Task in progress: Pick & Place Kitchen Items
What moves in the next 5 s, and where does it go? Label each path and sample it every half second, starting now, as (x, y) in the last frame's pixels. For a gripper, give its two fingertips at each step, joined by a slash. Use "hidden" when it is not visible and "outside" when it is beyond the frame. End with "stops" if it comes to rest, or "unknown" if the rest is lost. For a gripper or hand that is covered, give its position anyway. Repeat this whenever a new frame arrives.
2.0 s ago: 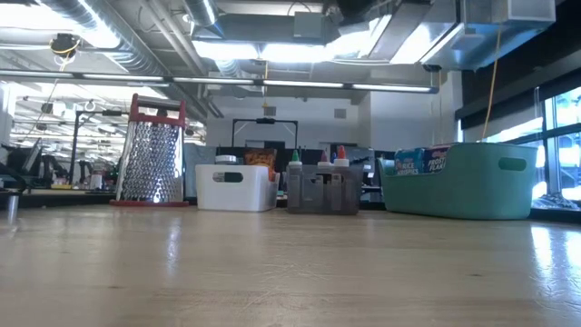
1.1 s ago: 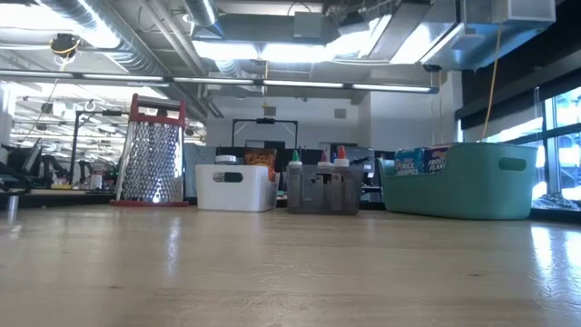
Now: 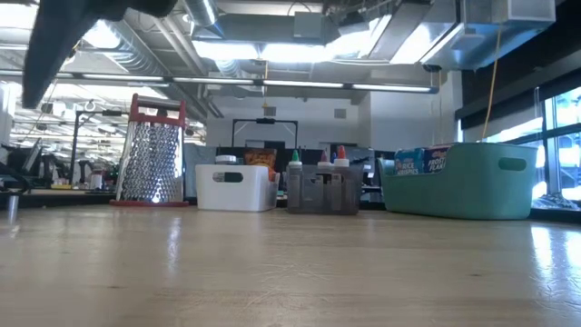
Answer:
small snack packet: hidden hidden hidden hidden hidden hidden hidden (198, 44) (210, 99) (221, 153) (223, 172)
robot's left gripper: (39, 99)/outside (48, 168)/outside (21, 176)/outside (17, 221)/outside outside outside (101, 14)/(28, 0) (223, 48)/(208, 42) (229, 123)/(231, 119) (227, 157)/(231, 155) (226, 166)/(230, 165)

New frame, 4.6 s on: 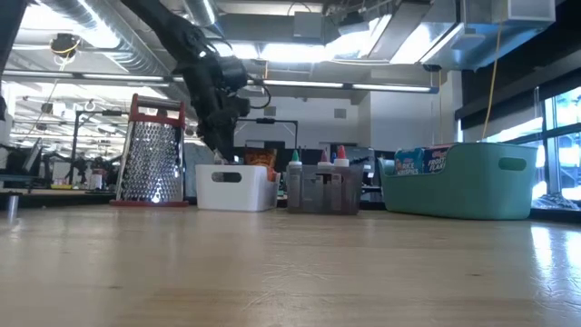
small snack packet: (223, 166) (223, 174) (223, 182) (223, 188) stops
robot's left gripper: (227, 162)/(232, 161) (226, 166)/(231, 165) (223, 171)/(229, 170) (229, 170)/(234, 170) (226, 175)/(232, 176) (229, 149)/(235, 148) (201, 50)/(201, 31) (99, 2)/outside outside outside outside

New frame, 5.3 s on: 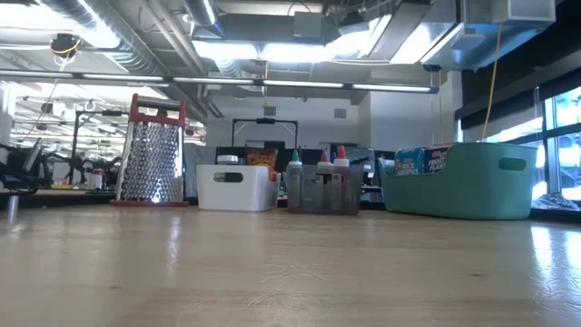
yellow squeeze bottle: hidden hidden hidden hidden hidden hidden hidden (182, 91) (241, 107) (287, 131) (298, 155)
robot's left gripper: outside outside outside outside outside outside outside (101, 88)/(67, 83) (259, 102)/(246, 103) (304, 116)/(293, 118) (306, 151)/(295, 152)

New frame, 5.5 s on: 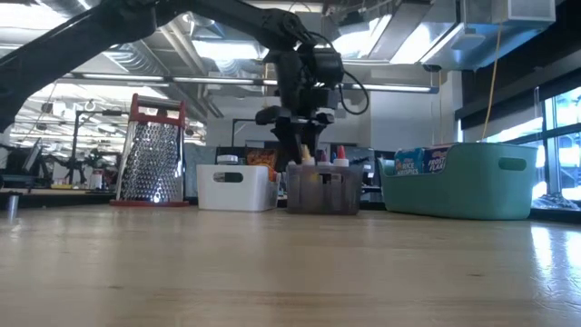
robot's left gripper: (311, 160)/(299, 161) (295, 126)/(283, 127) (219, 71)/(218, 71) (164, 59)/(164, 59) outside (139, 30)/(139, 30) (152, 78)/(152, 78) (165, 104)/(165, 104) (167, 120)/(167, 120) stops
robot's right gripper: outside outside outside outside outside outside (442, 61)/(442, 61) (444, 77)/(444, 77) (466, 80)/(466, 80) (483, 84)/(483, 84) (482, 97)/(482, 97)

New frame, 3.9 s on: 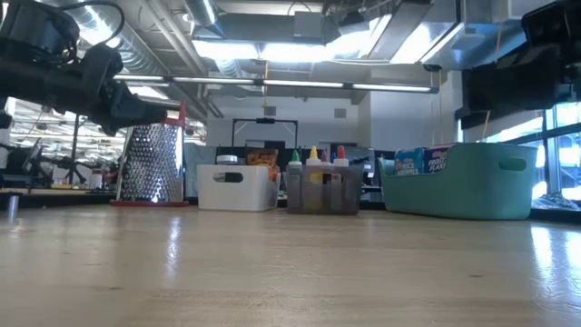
robot's right gripper: (463, 87)/(463, 87) (480, 81)/(480, 81) (486, 96)/(486, 96) (482, 96)/(482, 96) (481, 88)/(481, 88) (474, 63)/(473, 63) (466, 68)/(465, 68) stops

